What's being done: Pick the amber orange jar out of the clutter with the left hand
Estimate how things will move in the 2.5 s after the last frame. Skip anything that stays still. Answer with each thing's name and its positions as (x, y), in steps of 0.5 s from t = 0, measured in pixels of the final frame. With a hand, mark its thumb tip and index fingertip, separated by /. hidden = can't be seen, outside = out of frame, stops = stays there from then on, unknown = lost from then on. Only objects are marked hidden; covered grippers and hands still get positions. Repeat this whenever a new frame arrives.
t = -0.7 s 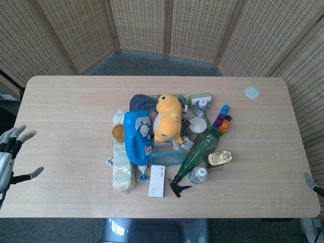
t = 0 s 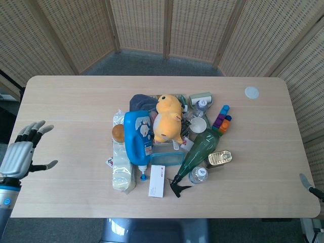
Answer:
amber orange jar: (119, 133) (119, 133) (119, 133) (121, 133) (125, 126) (118, 112)
left robot hand: (57, 161)/(53, 127) (95, 147)/(98, 113) (110, 144)/(115, 114) (119, 147)/(125, 117) (123, 137)/(124, 112) (118, 124)/(116, 98)

